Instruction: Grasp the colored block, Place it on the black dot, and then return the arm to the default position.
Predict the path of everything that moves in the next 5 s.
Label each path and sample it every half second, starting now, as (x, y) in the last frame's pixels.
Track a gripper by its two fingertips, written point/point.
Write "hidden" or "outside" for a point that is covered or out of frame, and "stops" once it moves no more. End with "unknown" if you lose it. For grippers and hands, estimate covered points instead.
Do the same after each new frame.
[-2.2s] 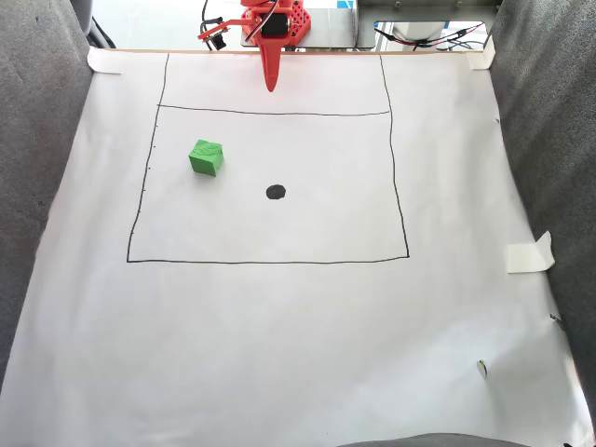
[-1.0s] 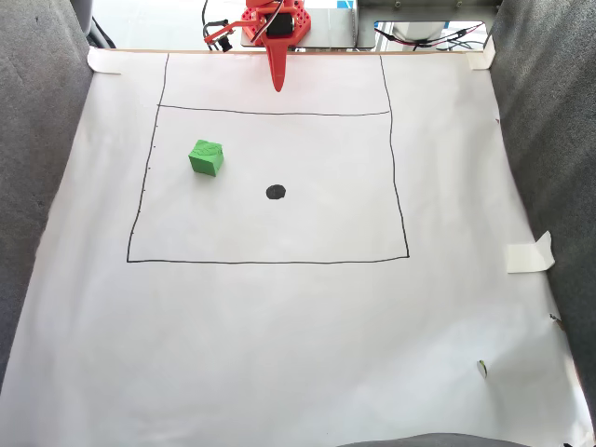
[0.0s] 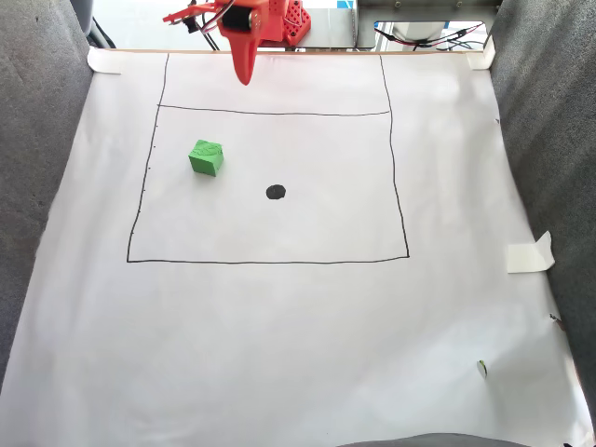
green block: (207, 157) (207, 157) (207, 157) (207, 157) (207, 157) (207, 157) (207, 157) (207, 157) (207, 156) (212, 150) (239, 136)
gripper: (246, 87)/(246, 87) (221, 100)/(220, 100) (210, 128)/(210, 128) (206, 134)/(206, 134) (213, 130)/(199, 151) (217, 129)/(198, 162) (220, 136)/(203, 169) (221, 141)/(204, 174) (220, 145)/(206, 169) (217, 146)/(211, 155) (246, 134)/(243, 143)

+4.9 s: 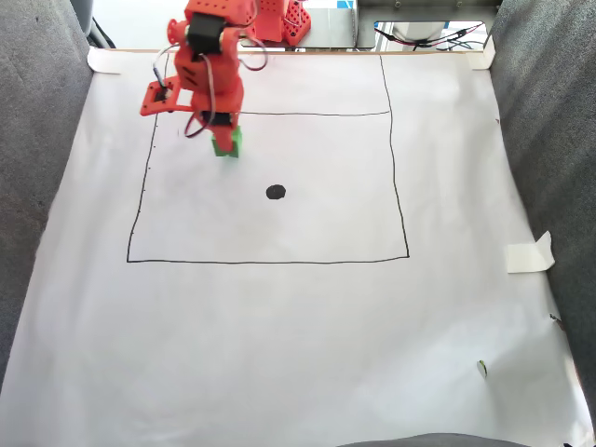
green block: (227, 141) (286, 117) (283, 145) (279, 164) (277, 177) (277, 185) stops
gripper: (236, 136)/(232, 145) (293, 112)/(292, 121) (288, 141)/(286, 149) (276, 164)/(273, 173) (283, 176)/(280, 185) (283, 180)/(280, 189) (280, 181)/(277, 190) (278, 180)/(271, 198) (278, 172)/(265, 208) (305, 104)/(303, 114) (280, 69)/(280, 69)

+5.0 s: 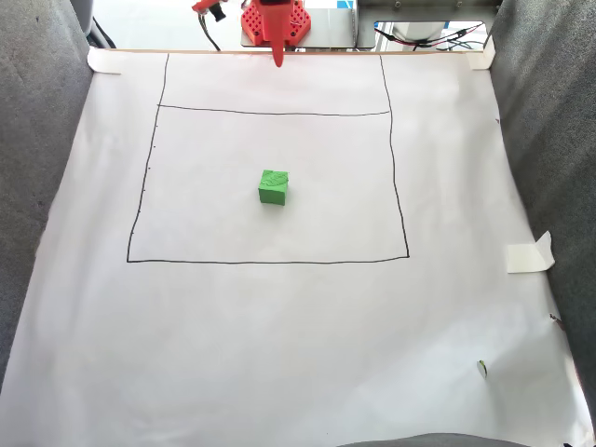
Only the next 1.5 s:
gripper: (280, 69)/(280, 69) (272, 71)/(271, 71) (274, 92)/(274, 92) (276, 95)/(277, 95)

